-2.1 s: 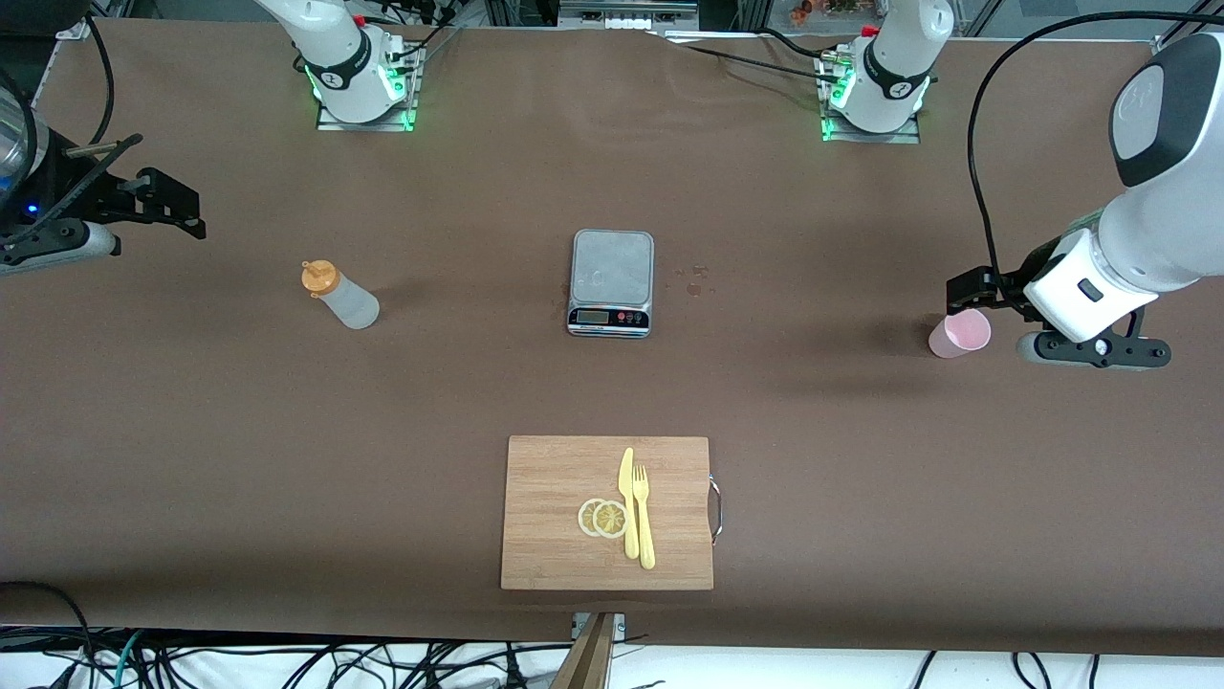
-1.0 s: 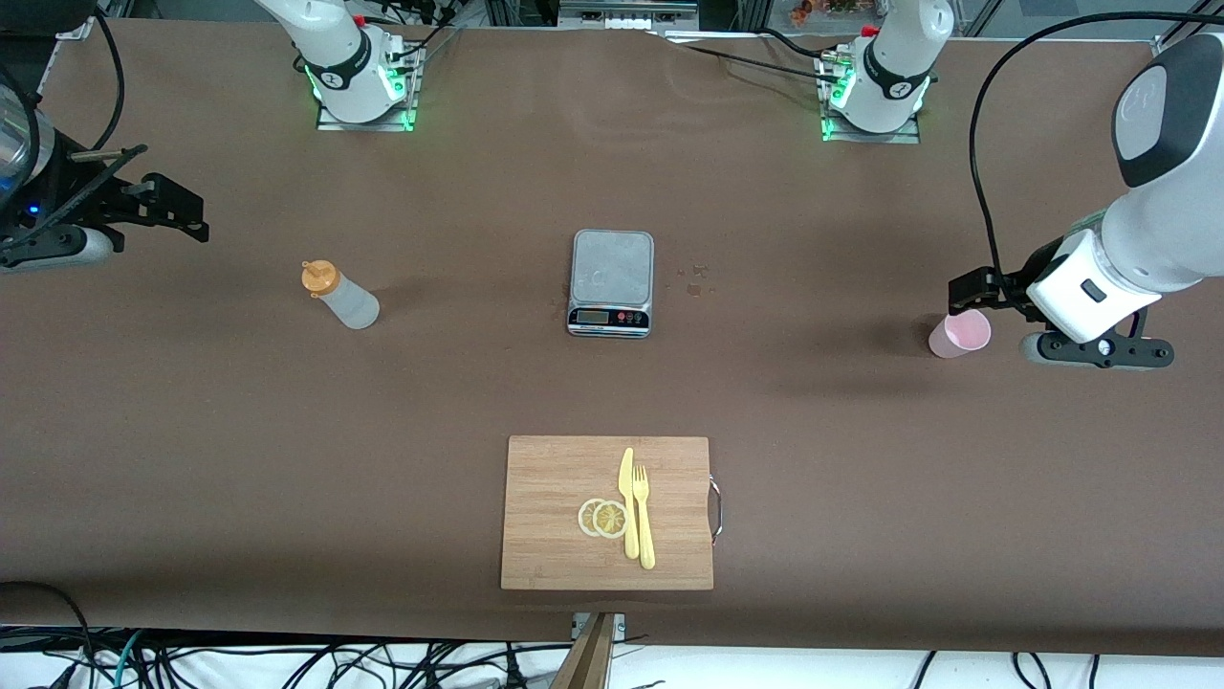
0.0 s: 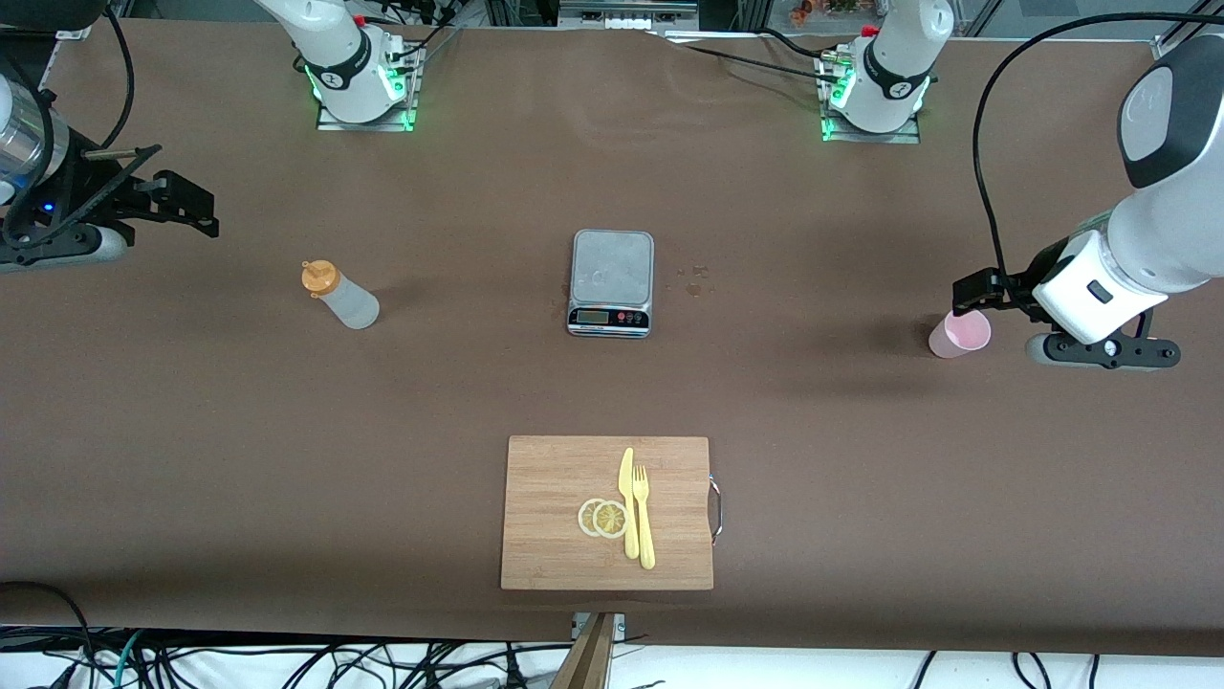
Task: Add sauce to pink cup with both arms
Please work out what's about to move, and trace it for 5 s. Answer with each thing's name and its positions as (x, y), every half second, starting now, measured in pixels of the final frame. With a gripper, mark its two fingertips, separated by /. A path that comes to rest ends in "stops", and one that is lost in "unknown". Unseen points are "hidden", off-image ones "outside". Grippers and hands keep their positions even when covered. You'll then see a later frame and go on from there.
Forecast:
robot's left gripper: (957, 308)/(1028, 312) (957, 308)/(1028, 312) (955, 307)/(1026, 312) (956, 307)/(1027, 312) (956, 307)/(1027, 312) (993, 310)/(1061, 312) (984, 323)/(1047, 328) (976, 319)/(1033, 323) (962, 323)/(1015, 328) (960, 325)/(1009, 331) (966, 325)/(1000, 330)

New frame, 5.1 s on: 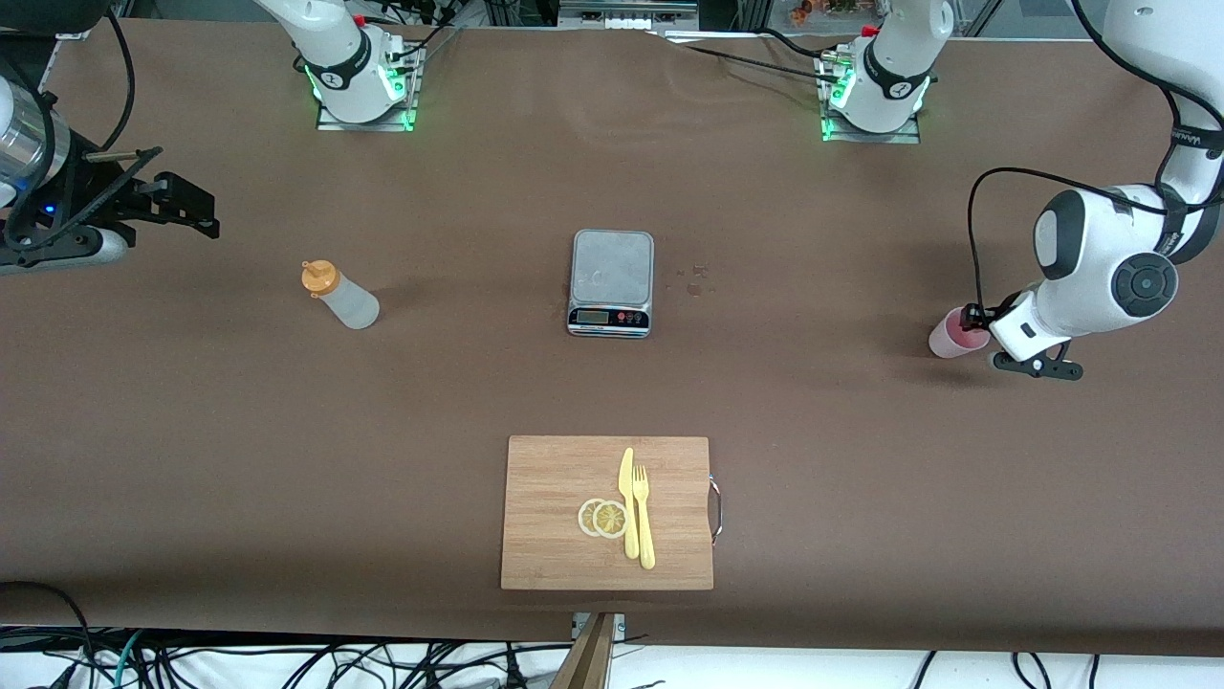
pink cup: (960, 333) (955, 330) (953, 332) (913, 338) (806, 315) (722, 295) (675, 285) hidden hidden hidden hidden
robot's left gripper: (966, 325)/(998, 330) (975, 328)/(977, 328) (977, 333)/(979, 333) (937, 342)/(939, 343) (833, 315)/(835, 316) (741, 292)/(743, 293) (667, 271)/(669, 271) (628, 257)/(630, 257) (623, 254)/(625, 254) (617, 255)/(634, 256) (593, 250)/(643, 255)

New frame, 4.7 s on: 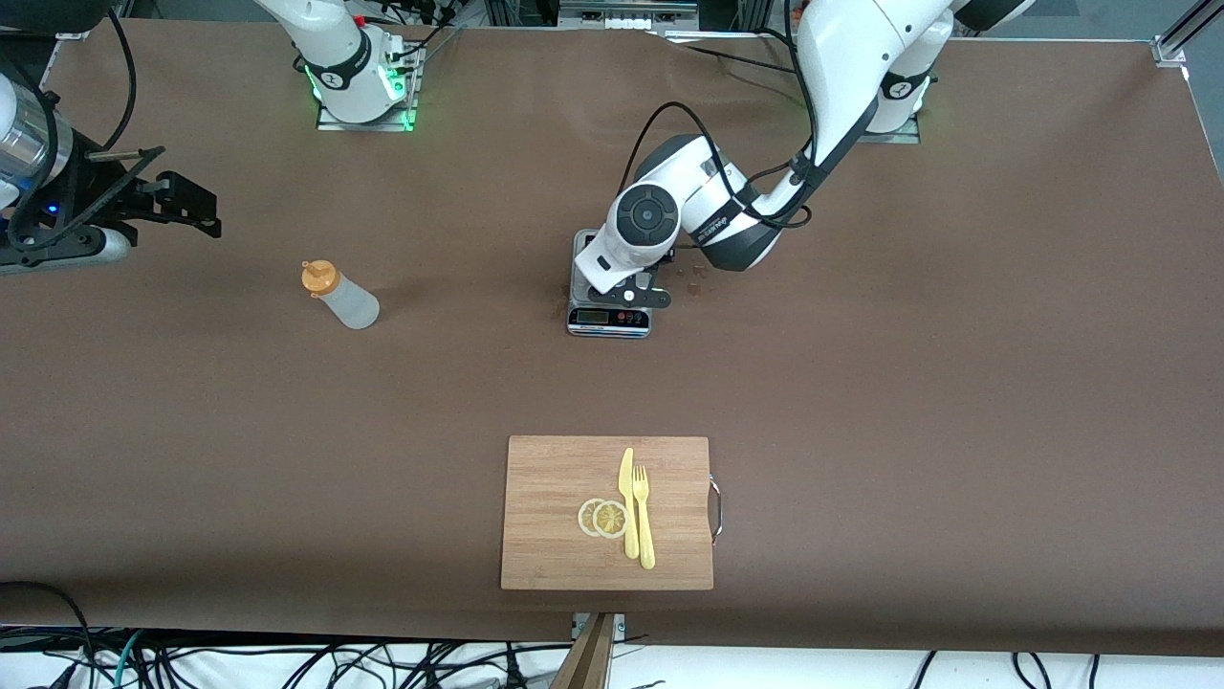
robot's left gripper: (610, 254)/(640, 257) (592, 245)/(644, 249) (635, 254)/(690, 254) (739, 280)/(802, 273) (865, 259)/(936, 263) (991, 240)/(1068, 247) (1014, 250)/(1087, 254) (1009, 243)/(1082, 247) (1021, 247)/(1090, 250) (1032, 264)/(1101, 266) (1050, 280)/(1120, 279)
robot's right gripper: (137, 238)/(214, 230) (137, 238)/(214, 230) (144, 239)/(221, 229) (141, 241)/(218, 232) (130, 246)/(206, 240) (127, 246)/(204, 238) (115, 231)/(194, 218) (162, 237)/(229, 204) (185, 260)/(224, 206) (199, 284)/(212, 225) (246, 308)/(242, 252)

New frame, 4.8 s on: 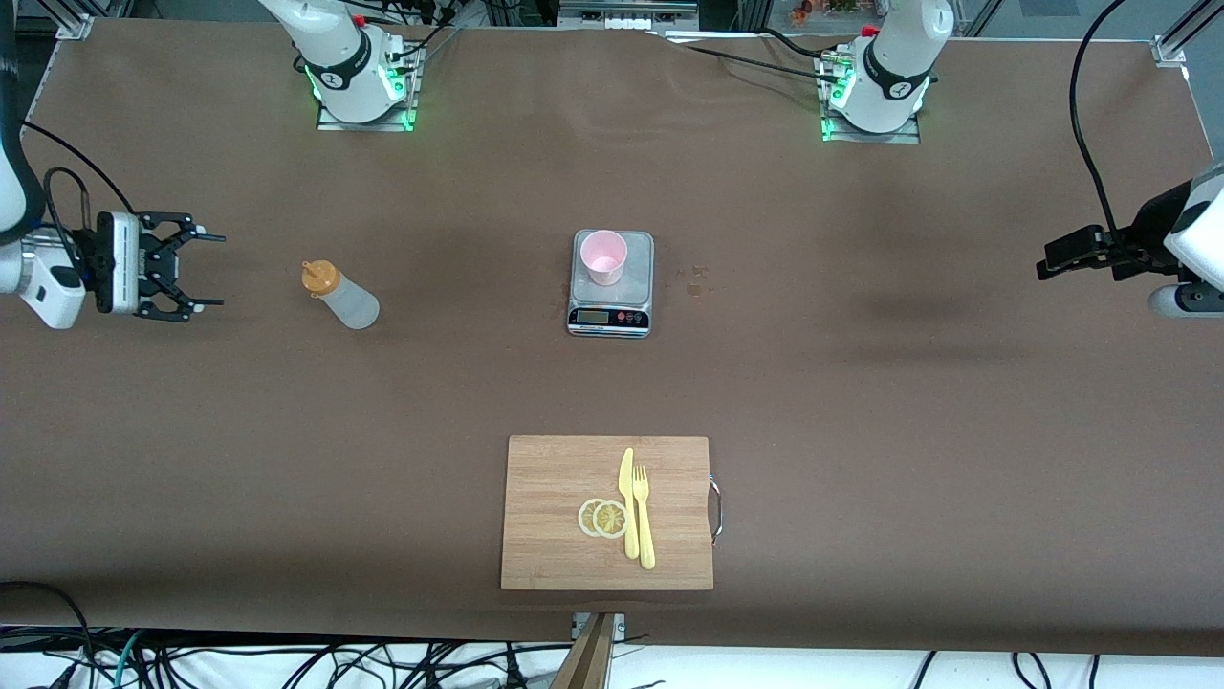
sauce bottle with orange cap: (342, 297) (342, 297) (342, 297) (342, 297) (342, 297) (342, 297) (342, 297) (340, 301) (338, 314) (367, 321) (430, 314)
robot's left gripper: (1042, 272)/(1111, 272) (1058, 286)/(1129, 285) (1054, 287)/(1125, 287) (1020, 272)/(1096, 276) (1027, 266)/(1105, 271) (1001, 239)/(1079, 246) (1004, 227)/(1081, 234) (1007, 229)/(1083, 235) stops
robot's right gripper: (220, 299)/(222, 241) (274, 315)/(267, 262) (307, 319)/(297, 270) (332, 316)/(320, 268) (347, 312)/(334, 265) (351, 312)/(339, 267) (353, 302)/(346, 276) (352, 301)/(347, 281) (343, 316)/(339, 295) (381, 331)/(380, 309) (438, 330)/(438, 307)

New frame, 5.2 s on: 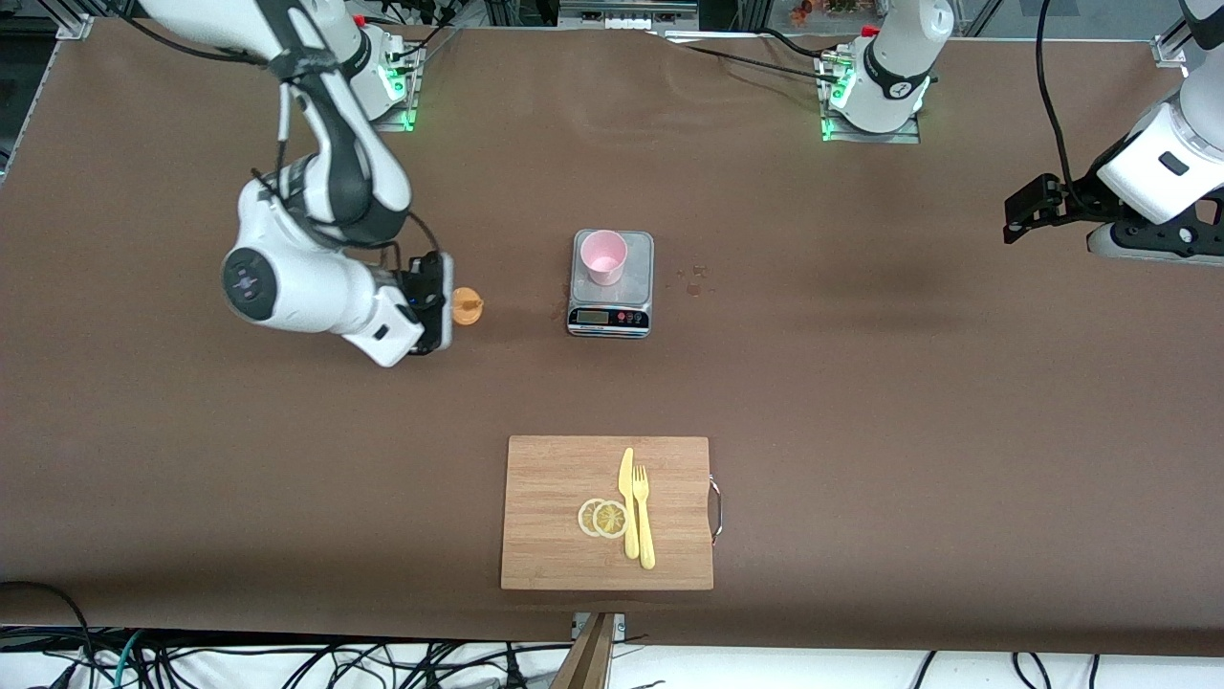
sauce bottle with orange cap: (449, 308) (467, 291) (485, 274) (497, 263) (508, 254) (518, 245) (517, 245) (514, 248) (510, 250) (473, 257) (425, 265)
robot's right gripper: (454, 322)/(455, 299) (481, 300)/(483, 277) (501, 283)/(503, 261) (512, 268)/(514, 246) (520, 258)/(520, 237) (526, 251)/(526, 231) (523, 252)/(522, 232) (521, 252)/(520, 233) (517, 258)/(517, 239) (518, 260)/(519, 240) (485, 266)/(484, 245)

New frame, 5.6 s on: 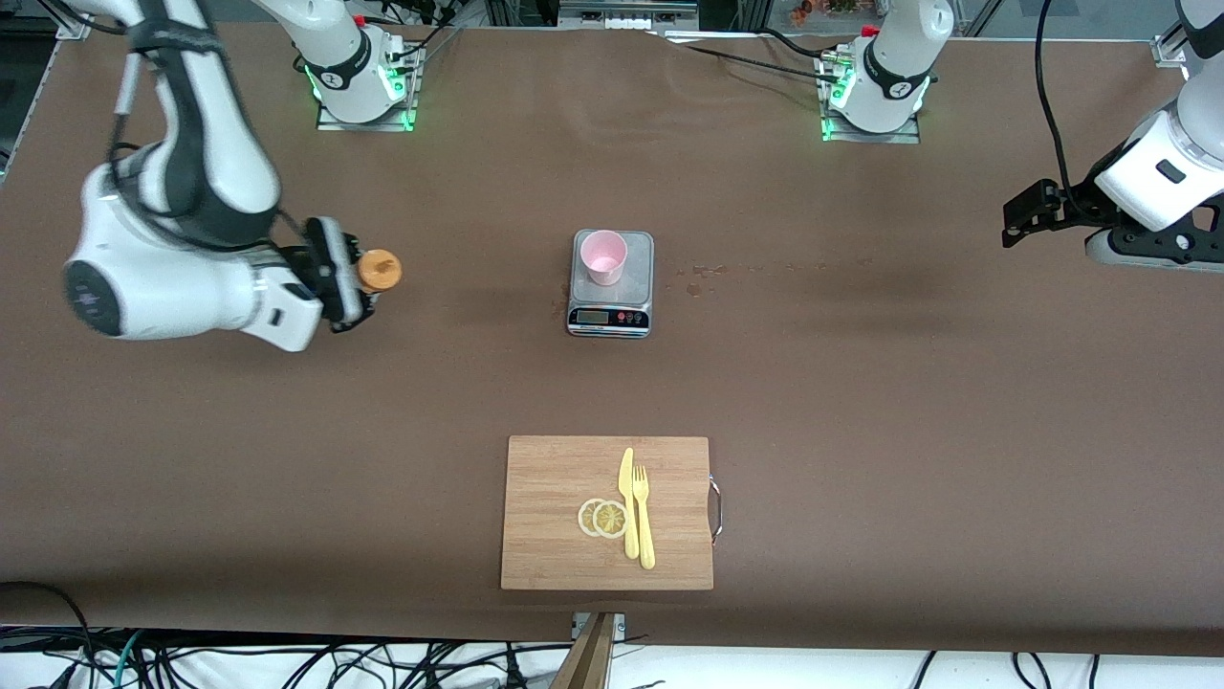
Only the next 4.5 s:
sauce bottle with orange cap: (369, 274) (299, 275) (316, 290) stops
robot's left gripper: (1007, 240)/(1083, 247) (1006, 240)/(1082, 247) (1005, 241)/(1081, 248) (1005, 241)/(1080, 248) (1004, 241)/(1080, 248) (1003, 242)/(1078, 249) (1002, 245)/(1077, 251) (988, 248)/(1064, 257) (980, 249)/(1056, 259) (1011, 253)/(1088, 259)
robot's right gripper: (384, 287)/(379, 265) (309, 278)/(302, 258) (326, 288)/(320, 270) (336, 296)/(330, 277) (332, 314)/(322, 279) (315, 334)/(302, 284) (316, 323)/(300, 274) (302, 306)/(282, 260) (266, 314)/(247, 267) (199, 304)/(187, 247)

